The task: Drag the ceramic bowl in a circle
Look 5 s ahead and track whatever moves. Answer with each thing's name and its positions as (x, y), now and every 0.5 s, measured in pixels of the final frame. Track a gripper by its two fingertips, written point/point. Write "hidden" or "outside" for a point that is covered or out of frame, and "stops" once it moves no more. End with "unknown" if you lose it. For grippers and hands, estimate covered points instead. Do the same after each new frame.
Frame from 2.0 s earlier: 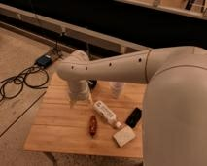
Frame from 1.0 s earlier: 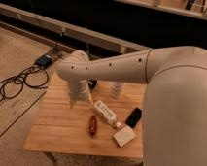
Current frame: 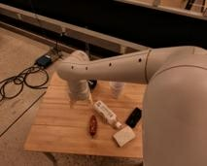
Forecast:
dark ceramic bowl: (85, 85) (85, 85) (85, 85) (85, 85) (85, 85) (85, 85) (85, 85) (84, 84) (80, 89) (76, 94) (72, 99)
robot's right gripper: (72, 109)/(93, 107) (71, 107)/(91, 103) (70, 102)/(88, 96) (73, 98)/(87, 91) (72, 99)/(85, 90) (70, 98)/(80, 91) (74, 96)/(76, 94) (74, 96)/(75, 95) (65, 96)/(66, 95) (53, 102)/(54, 102) (57, 110)/(58, 110)

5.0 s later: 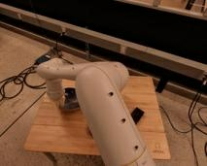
dark ceramic bowl: (72, 99) hidden hidden (64, 90) (63, 98) (76, 101) (85, 95) (75, 89) (64, 92) (68, 96) (76, 99)
robot's right gripper: (57, 110)/(58, 110) (72, 107)/(73, 106) (73, 96)/(74, 96) (57, 97)/(58, 97) (47, 108)/(48, 107) (60, 113)/(61, 113) (73, 105)/(74, 104) (67, 99)/(68, 98) (52, 102)/(53, 101) (51, 111)/(52, 110) (62, 110)/(63, 110)

